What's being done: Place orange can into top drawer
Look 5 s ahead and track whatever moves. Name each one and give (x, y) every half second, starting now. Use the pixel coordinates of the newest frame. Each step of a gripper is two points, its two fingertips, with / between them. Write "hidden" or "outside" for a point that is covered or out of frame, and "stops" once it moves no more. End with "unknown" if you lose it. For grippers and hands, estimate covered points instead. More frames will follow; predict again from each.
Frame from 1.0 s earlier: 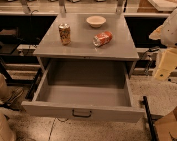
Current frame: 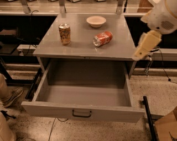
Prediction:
orange can: (65, 34) (65, 34) (65, 34) (65, 34) (65, 34) (65, 34) (65, 34) (64, 34) (63, 34) (64, 33) (70, 32)
robot gripper: (135, 59)/(136, 52) (125, 53)/(126, 46) (115, 47)/(117, 40) (101, 42)/(105, 35) (82, 37)/(85, 30) (68, 37)/(71, 30) (59, 37)/(62, 29) (56, 36)/(60, 29) (58, 34)/(61, 29) (58, 33)/(62, 28) (64, 33)/(67, 28)

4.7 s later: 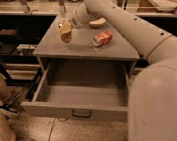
orange can: (65, 32) (72, 32) (73, 38) (71, 50) (65, 73) (66, 74) (69, 78) (70, 80) (70, 81) stops
robot gripper: (60, 33)/(63, 28) (66, 34)/(69, 28) (68, 39)/(70, 33) (65, 52)/(67, 46) (59, 75)/(62, 68) (60, 76)/(63, 69) (63, 79)/(66, 74) (63, 81)/(66, 75) (64, 82)/(66, 77) (64, 84)/(66, 78) (64, 87)/(67, 78)

